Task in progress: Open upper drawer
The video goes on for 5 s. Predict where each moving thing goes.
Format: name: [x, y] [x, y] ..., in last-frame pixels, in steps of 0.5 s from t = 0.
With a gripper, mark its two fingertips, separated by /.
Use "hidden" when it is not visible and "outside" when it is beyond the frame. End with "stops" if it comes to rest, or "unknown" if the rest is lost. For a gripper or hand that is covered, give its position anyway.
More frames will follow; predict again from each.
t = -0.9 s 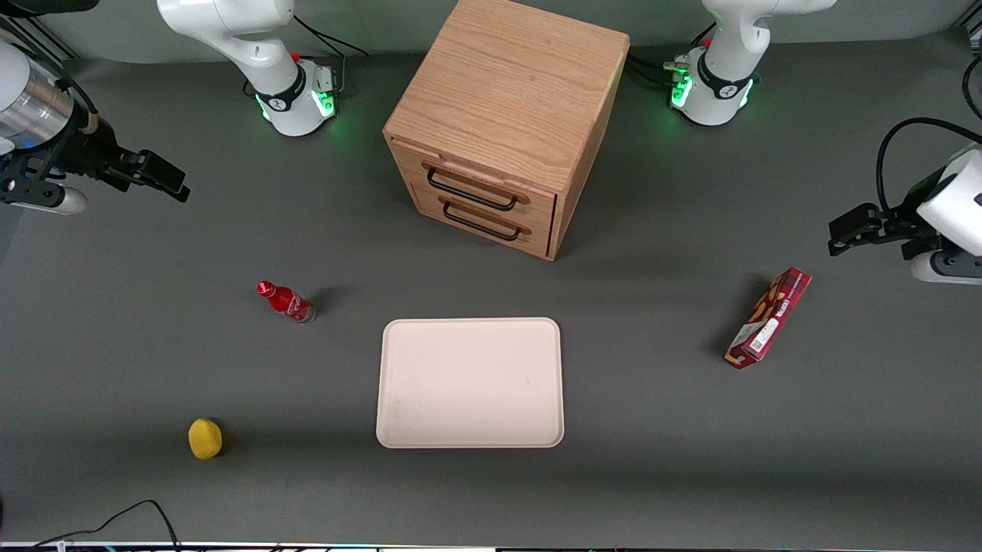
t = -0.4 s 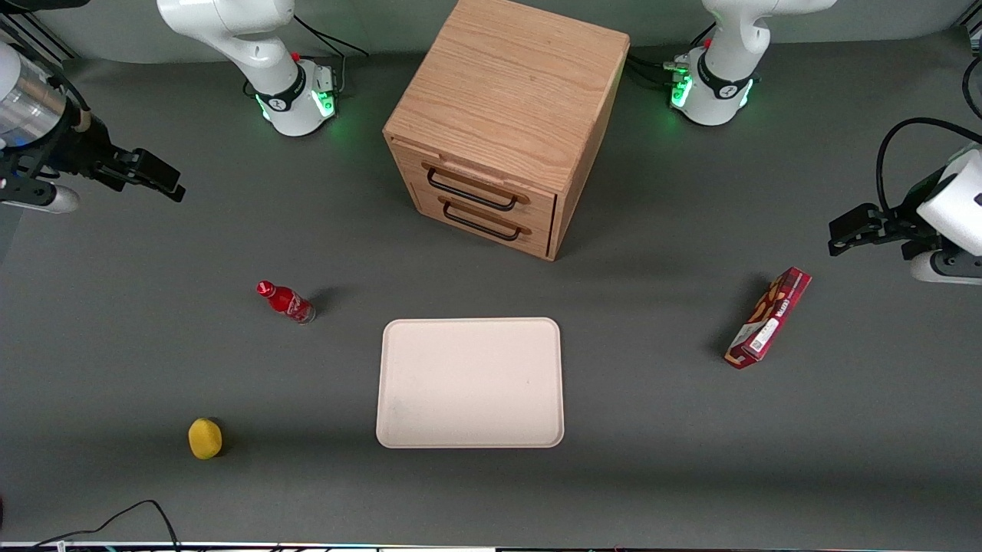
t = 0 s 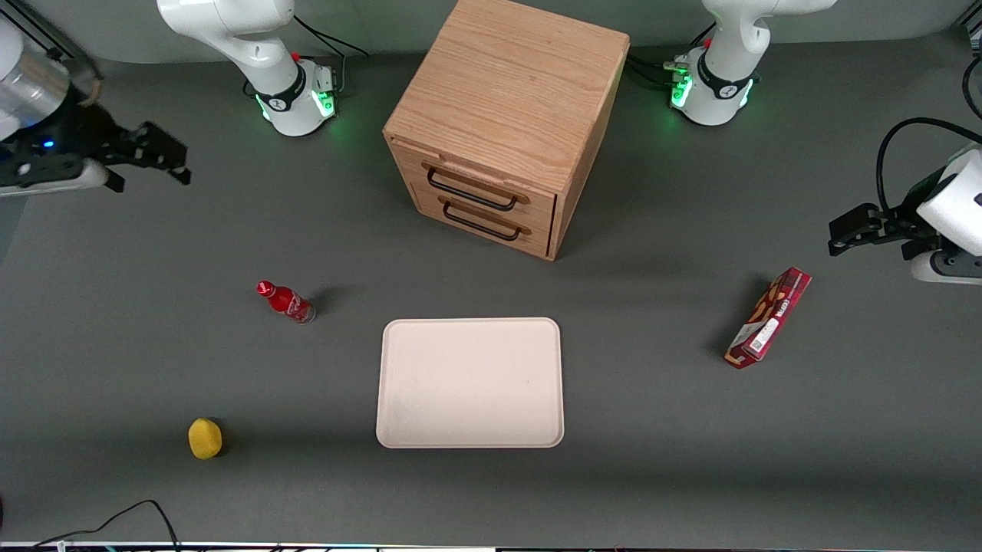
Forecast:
wooden upper drawer with black handle: [496, 130] [496, 130] [496, 130] [496, 130] [496, 130] [485, 154] [470, 189] [456, 217] [446, 240] stops
gripper: [128, 187]/[189, 179] [296, 183]/[346, 149] [418, 212]/[452, 172] [449, 228]/[479, 191] [449, 228]/[478, 192] [442, 257]/[472, 221] [420, 297]/[453, 263] [403, 330]/[435, 295] [378, 362]/[411, 325] [376, 349]/[410, 307] [268, 233]/[327, 199]

